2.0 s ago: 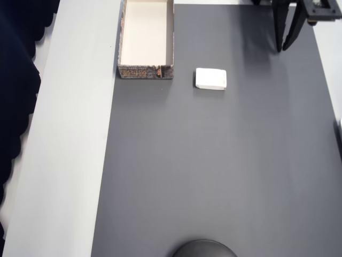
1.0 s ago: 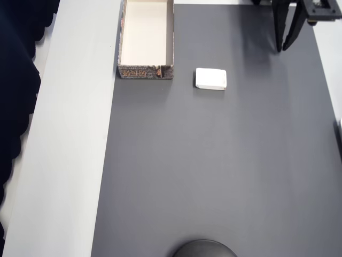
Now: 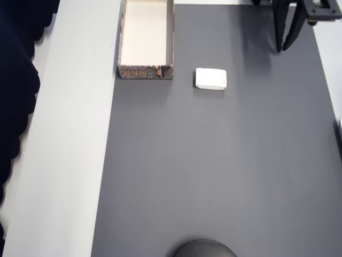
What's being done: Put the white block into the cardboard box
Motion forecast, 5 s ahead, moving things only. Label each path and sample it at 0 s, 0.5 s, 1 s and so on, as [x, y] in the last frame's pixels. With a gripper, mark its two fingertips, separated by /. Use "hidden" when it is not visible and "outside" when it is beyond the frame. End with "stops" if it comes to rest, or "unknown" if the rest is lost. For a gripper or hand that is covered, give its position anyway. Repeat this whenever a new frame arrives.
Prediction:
black gripper: [279, 51]/[284, 50] [280, 51]/[284, 50] [278, 44]/[283, 43] [267, 33]/[272, 32] [250, 32]/[255, 32] [226, 48]/[230, 48] [213, 63]/[218, 63] [213, 68]/[217, 67] [215, 70]/[217, 67] [214, 70]/[216, 64] [215, 71]/[216, 60]

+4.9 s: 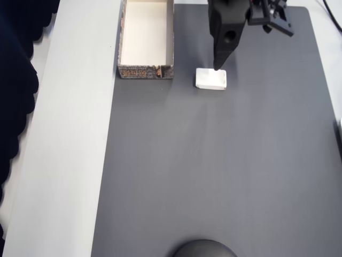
white block: [211, 79] [211, 79] [211, 79] [211, 79] [211, 79] [211, 79] [211, 79] [211, 83] [212, 72] [201, 41] [170, 11]
black gripper: [216, 70]/[216, 60] [213, 74]/[215, 56] [212, 80]/[215, 56] [211, 87]/[214, 58] [209, 93]/[214, 61] [209, 95]/[214, 63] [209, 95]/[214, 65] [209, 95]/[213, 74] [209, 81]/[213, 65] [195, 46]/[207, 34] [161, 11]/[179, 7]

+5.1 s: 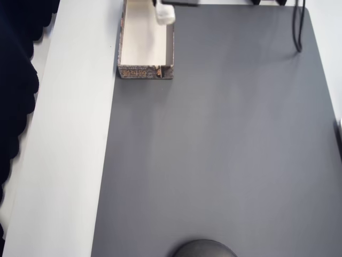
white block: [165, 8] [153, 13] [150, 32] [146, 36] [145, 36] [146, 39] stops
black gripper: [155, 6]/[174, 5] [144, 11]/[163, 12] [141, 31]/[159, 31] [138, 35]/[155, 35] [136, 35]/[156, 35] [134, 35]/[161, 33] [127, 24]/[165, 21] [122, 17]/[167, 13] outside outside [285, 38]/[291, 37]

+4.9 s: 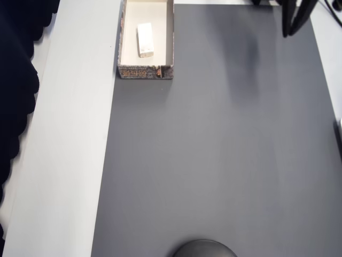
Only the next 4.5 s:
black gripper: [285, 37]/[290, 35] [290, 47]/[294, 46] [284, 54]/[289, 52] [276, 52]/[282, 51] [274, 51]/[279, 50] [274, 51]/[279, 50] [278, 51]/[283, 50] stops

